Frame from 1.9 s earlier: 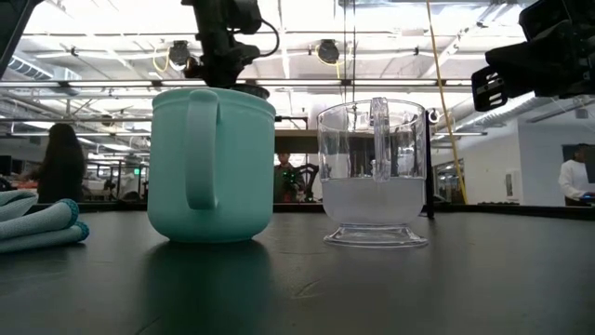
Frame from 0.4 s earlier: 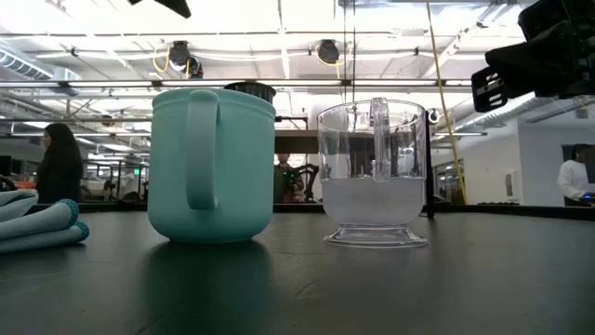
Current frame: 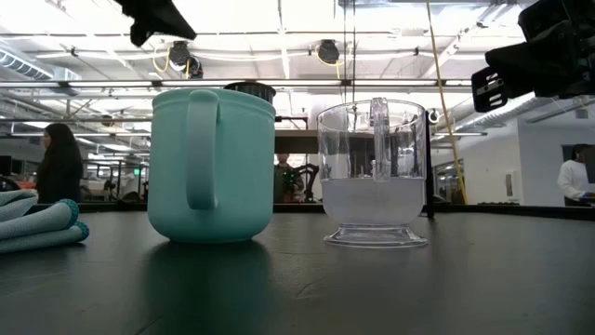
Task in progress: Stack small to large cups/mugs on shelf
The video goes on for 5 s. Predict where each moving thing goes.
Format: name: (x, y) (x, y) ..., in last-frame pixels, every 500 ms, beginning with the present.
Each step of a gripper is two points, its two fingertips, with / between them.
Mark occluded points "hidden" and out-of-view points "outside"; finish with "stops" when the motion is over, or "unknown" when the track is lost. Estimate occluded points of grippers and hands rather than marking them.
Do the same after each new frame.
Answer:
left gripper: (194, 37)/(137, 44) (179, 43)/(124, 65) (179, 63)/(131, 96) (165, 52)/(118, 87) (143, 55)/(121, 93) (130, 63)/(123, 98) (129, 60)/(124, 100) (143, 51)/(135, 87) (173, 59)/(170, 46) (180, 49)/(193, 27) (216, 44)/(228, 21)

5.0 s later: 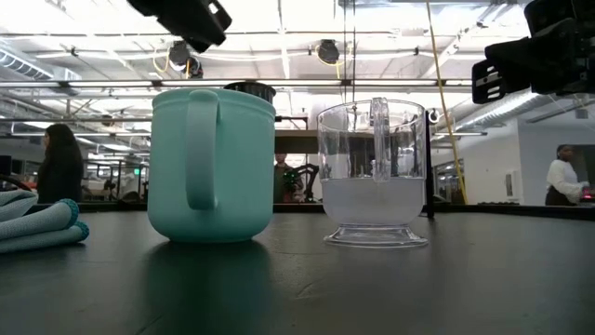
mint green mug: (212, 165) (212, 165) (212, 165) (212, 165) (212, 165) (212, 165) (212, 165) (200, 163) (193, 143) (204, 105) (189, 77)
left gripper: (216, 44)/(228, 21) (220, 51)/(255, 38) (203, 60)/(234, 38) (203, 93)/(230, 66) (208, 109)/(233, 85) (210, 117)/(236, 95) (209, 126)/(238, 103) (212, 124)/(236, 106) (211, 106)/(233, 93) (203, 80)/(219, 72) (179, 65)/(183, 67)

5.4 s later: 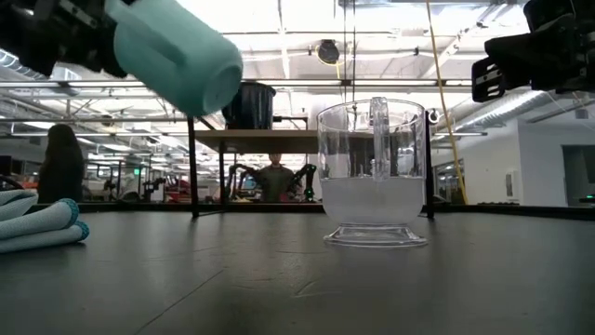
mint green mug: (177, 54) (184, 87) (192, 80) (257, 38) (288, 31) (298, 47) (308, 63) (309, 77) (305, 89) (303, 94) (301, 99)
left gripper: (160, 54)/(154, 63) (167, 77)/(161, 87) (177, 71)/(167, 92) (242, 30)/(235, 43) (274, 23)/(268, 31) (285, 39)/(279, 45) (295, 55)/(290, 59) (297, 69)/(291, 71) (294, 80)/(288, 82) (293, 84)/(287, 86) (292, 89)/(286, 90)

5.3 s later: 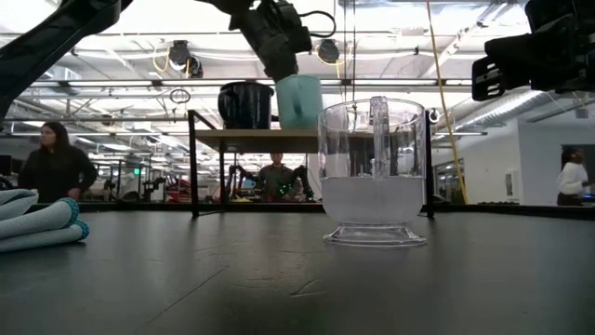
left gripper: (292, 91)/(285, 92) (293, 91)/(286, 92) (296, 91)/(290, 92) (300, 92)/(295, 93) (302, 93)/(297, 94) (300, 88)/(293, 88) (282, 56)/(274, 53) (270, 32)/(260, 28) (269, 24)/(256, 23) outside (204, 27)/(169, 61)

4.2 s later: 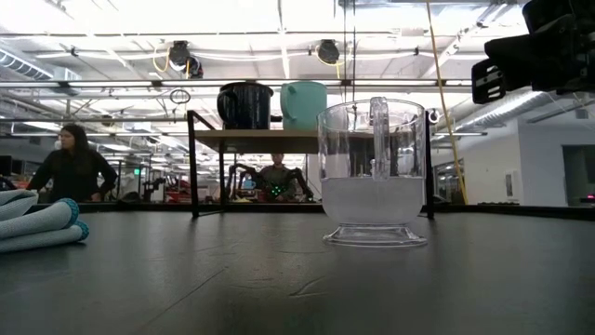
left gripper: outside (217, 21)/(182, 49) (189, 28)/(159, 68) (153, 31)/(144, 75) (144, 63)/(136, 88) (138, 78)/(128, 101) (135, 92)/(124, 111) (136, 98)/(124, 115) (135, 103)/(123, 119) stops
right gripper: (485, 45)/(475, 97) (485, 45)/(475, 97) (485, 45)/(475, 97) (485, 45)/(475, 97) (485, 45)/(475, 97) (485, 45)/(475, 97) (485, 45)/(475, 97) (485, 44)/(476, 99) (485, 30)/(476, 94) (461, 39)/(452, 77) (432, 54)/(421, 59)

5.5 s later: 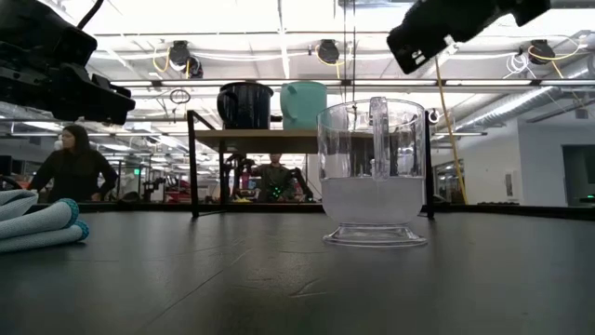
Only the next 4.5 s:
clear footed cup with liquid: (373, 171) (373, 171) (373, 171) (373, 171) (373, 171) (373, 171) (373, 171) (381, 144) (390, 117) (399, 89)
right gripper: (403, 70)/(390, 40) (383, 88)/(373, 59) (363, 107)/(355, 78) (343, 126)/(337, 97) (349, 137)/(338, 102) (353, 146)/(338, 107) (351, 146)/(337, 110) (361, 122)/(350, 92) (372, 98)/(362, 75) (383, 74)/(374, 58)

